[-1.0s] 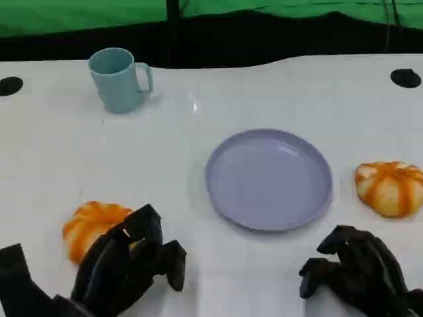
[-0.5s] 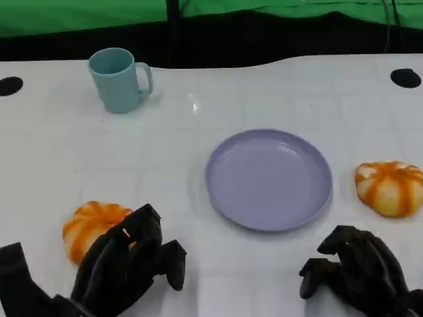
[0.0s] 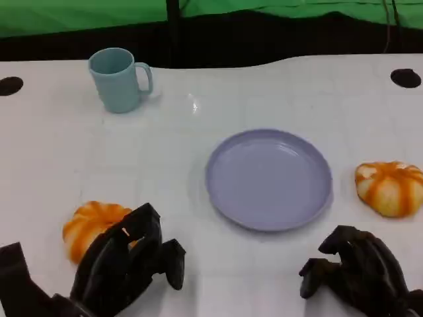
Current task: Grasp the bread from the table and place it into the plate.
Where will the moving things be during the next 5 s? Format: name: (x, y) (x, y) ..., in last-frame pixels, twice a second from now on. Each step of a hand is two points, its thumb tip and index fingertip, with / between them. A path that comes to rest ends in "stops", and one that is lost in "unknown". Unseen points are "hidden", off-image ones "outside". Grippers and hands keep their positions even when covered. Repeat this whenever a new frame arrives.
orange striped bread bun: (104, 234) (104, 234) (104, 234) (104, 234) (103, 232) (102, 231) (101, 230) (101, 224) (100, 218) (98, 210) (99, 198)
left black robot hand: (177, 288)/(159, 246) (174, 265)/(183, 221) (136, 262)/(164, 202) (99, 259)/(145, 183) (101, 254)/(139, 190) (104, 250)/(132, 197) (106, 246)/(126, 203) (111, 241)/(122, 200) (117, 236)/(118, 197) (119, 231)/(118, 192) (123, 220)/(123, 182)

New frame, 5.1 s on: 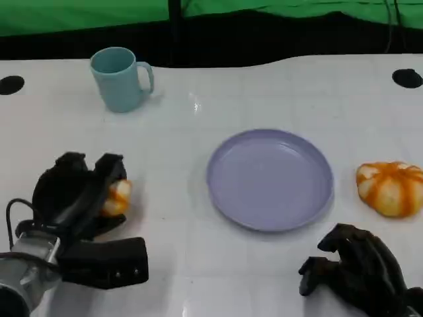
orange striped bread bun: (100, 195) (143, 164) (170, 156) (197, 149) (227, 145) (269, 151) (266, 170) (255, 186) stops
left black robot hand: (124, 218)/(124, 180) (158, 191)/(165, 147) (187, 183)/(193, 140) (215, 176)/(222, 134) (246, 171)/(254, 130) (285, 177)/(297, 137) (274, 192)/(291, 156) (254, 188)/(283, 134) (235, 178)/(287, 116) (210, 188)/(259, 122) (201, 208)/(229, 165)
right black robot hand: (304, 294)/(319, 247) (303, 294)/(318, 247) (303, 295)/(318, 248) (303, 297)/(317, 250) (302, 299)/(316, 252) (298, 303)/(312, 256) (298, 304)/(312, 256) (298, 304)/(312, 256) (299, 302)/(313, 256) (302, 301)/(317, 255) (302, 302)/(317, 255)

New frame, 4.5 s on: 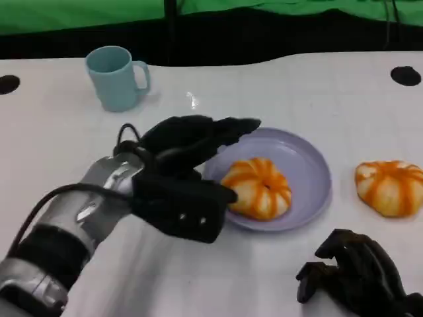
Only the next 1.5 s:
left black robot hand: (210, 188)/(259, 122) (201, 208)/(229, 165) (192, 228)/(200, 208) (185, 244)/(176, 242)

